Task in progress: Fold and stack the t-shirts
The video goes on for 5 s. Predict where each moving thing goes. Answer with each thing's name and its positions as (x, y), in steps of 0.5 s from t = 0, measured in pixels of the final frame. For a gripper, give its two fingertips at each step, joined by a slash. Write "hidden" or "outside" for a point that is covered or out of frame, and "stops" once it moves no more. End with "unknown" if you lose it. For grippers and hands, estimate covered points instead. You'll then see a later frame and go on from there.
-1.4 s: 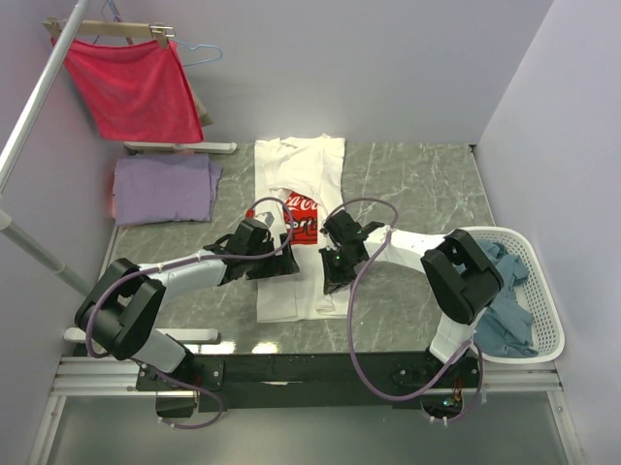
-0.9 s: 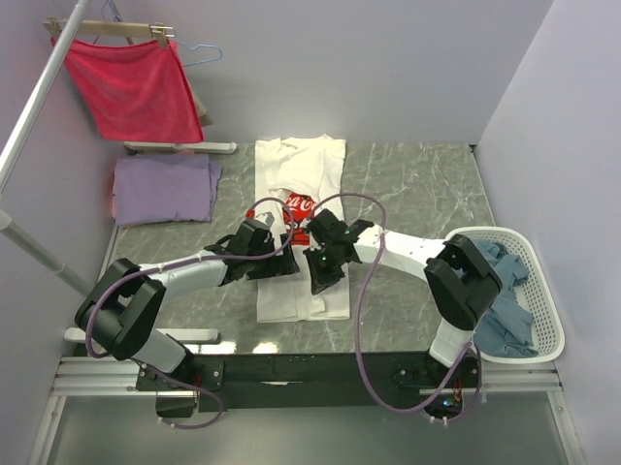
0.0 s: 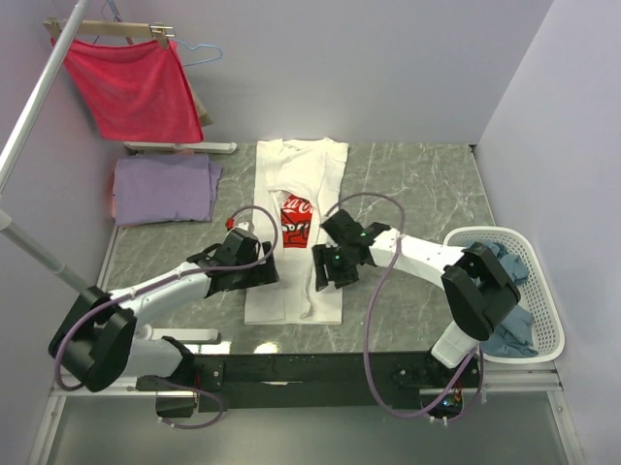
white t-shirt with red print: (297, 232) (297, 232) (297, 232) (297, 232) (297, 232) (297, 232) (297, 232) (298, 232) (303, 233) (305, 235) (306, 241)
robot's left gripper: (247, 283)/(278, 277) (245, 286)/(275, 279) (241, 285)/(271, 277) (238, 281)/(269, 272) (236, 279)/(267, 270) (242, 298)/(271, 289) (247, 307)/(272, 297) (258, 318)/(263, 316) (264, 320)/(264, 320) (261, 326)/(273, 321) (269, 331)/(269, 331)
robot's right gripper: (317, 289)/(335, 287) (322, 287)/(339, 286) (294, 301)/(310, 298) (281, 309)/(296, 305) (286, 297)/(303, 292) (338, 298)/(357, 297) (330, 312)/(346, 313) (334, 316)/(334, 316) (355, 314)/(355, 314) (346, 316)/(358, 316) (355, 320)/(355, 320)

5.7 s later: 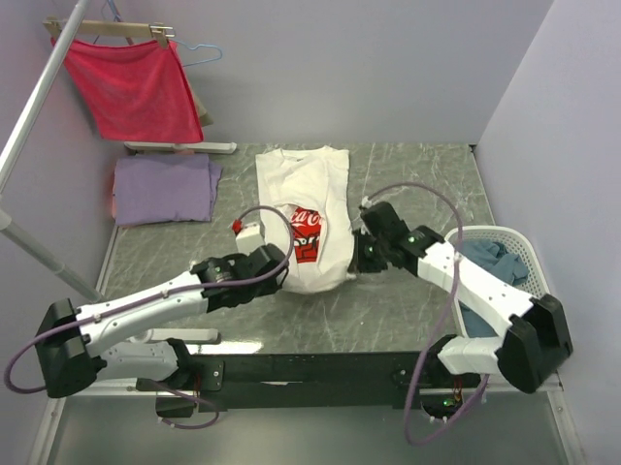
white t-shirt with red print: (306, 219) (307, 212) (307, 208) (307, 208) (307, 208) (307, 207) (307, 207) (307, 207) (307, 207) (308, 210) (311, 243)
robot's left gripper: (274, 280)/(274, 280) (267, 233)/(267, 233) (246, 213)/(276, 206) (269, 220)/(297, 215) (280, 218)/(306, 214) (254, 201)/(282, 197) (241, 224)/(270, 218) (249, 262)/(275, 255) (270, 267)/(274, 265) (276, 266)/(276, 266) (282, 308)/(283, 308)
robot's right gripper: (351, 270)/(351, 270) (343, 226)/(343, 226) (343, 196)/(357, 198) (327, 201)/(341, 203) (322, 211)/(334, 213) (337, 198)/(350, 201) (351, 210)/(366, 213) (353, 247)/(369, 251) (345, 250)/(358, 253) (351, 258)/(351, 258) (353, 299)/(353, 299)

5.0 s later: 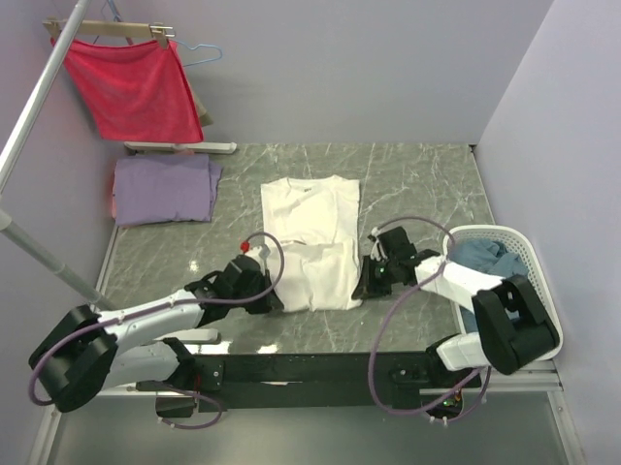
white t-shirt with red print: (311, 243) (310, 237) (309, 221) (307, 209) (305, 203) (304, 203) (304, 203) (299, 203) (299, 202) (299, 202) (303, 206)
robot's left gripper: (282, 305)/(282, 305) (279, 280)/(280, 280) (265, 222)/(266, 222) (266, 185)/(267, 185) (246, 174)/(273, 168) (276, 185)/(297, 178) (268, 186)/(289, 179) (251, 180)/(275, 173) (261, 228)/(285, 222) (265, 235)/(289, 228) (274, 234)/(274, 234)
robot's right gripper: (353, 297)/(353, 297) (348, 264)/(348, 264) (340, 208)/(340, 208) (335, 177)/(341, 179) (338, 155)/(356, 163) (312, 165)/(328, 172) (323, 172)/(340, 180) (349, 166)/(369, 172) (345, 198)/(361, 202) (337, 207)/(349, 210) (345, 216)/(345, 216)

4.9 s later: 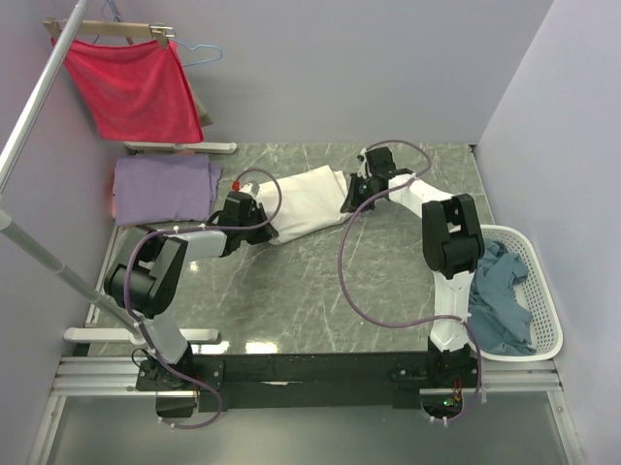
white t-shirt with red print: (301, 202) (309, 216) (303, 220) stops
robot's left gripper: (276, 233)/(276, 233) (270, 238)/(270, 238) (256, 243)/(264, 242) (258, 244)/(264, 243) (258, 244)/(264, 243) (259, 244)/(264, 244) (262, 244)/(262, 244) (264, 245)/(264, 244) (244, 238)/(272, 235) (269, 206)/(294, 202) (269, 213)/(294, 210)
robot's right gripper: (343, 211)/(343, 211) (350, 232)/(350, 232) (359, 231)/(372, 234) (343, 242)/(355, 244) (340, 248)/(349, 249) (340, 246)/(347, 246) (348, 242)/(348, 242) (358, 246)/(358, 246) (364, 221)/(379, 224) (327, 208)/(338, 212) (341, 210)/(354, 214)

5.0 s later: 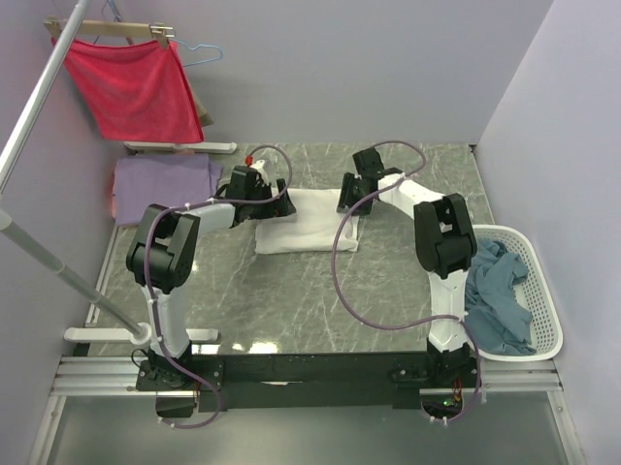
white t-shirt with red print: (307, 221) (307, 221) (307, 221) (308, 220) (312, 219) (313, 219) (313, 219) (321, 217) (315, 214) (260, 191) (196, 175)
robot's left gripper: (269, 213)/(294, 210) (263, 212)/(289, 209) (264, 218)/(290, 215) (266, 225)/(291, 223) (272, 225)/(297, 224) (251, 228)/(279, 225) (261, 229)/(287, 224) (286, 220)/(305, 217) (295, 217)/(296, 216) (244, 170)/(245, 170) (158, 154)/(159, 153)
robot's right gripper: (339, 210)/(352, 214) (349, 211)/(365, 215) (340, 223)/(351, 227) (344, 230)/(344, 230) (360, 221)/(361, 221) (367, 215)/(380, 220) (353, 215)/(367, 220) (342, 211)/(354, 216) (342, 213)/(355, 217) (351, 213)/(365, 218) (348, 219)/(362, 223)

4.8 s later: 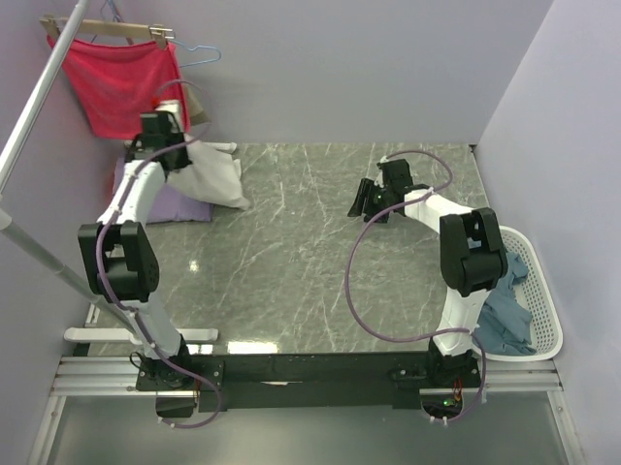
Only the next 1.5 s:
white t-shirt with red print: (206, 174) (175, 176) (170, 180) (170, 180)
robot's left gripper: (184, 159)/(185, 158) (131, 169)/(139, 167) (136, 178)/(169, 165) (225, 188)/(256, 183)
robot's right gripper: (349, 215)/(363, 219) (345, 219)/(359, 224) (348, 218)/(368, 224) (372, 201)/(402, 207)

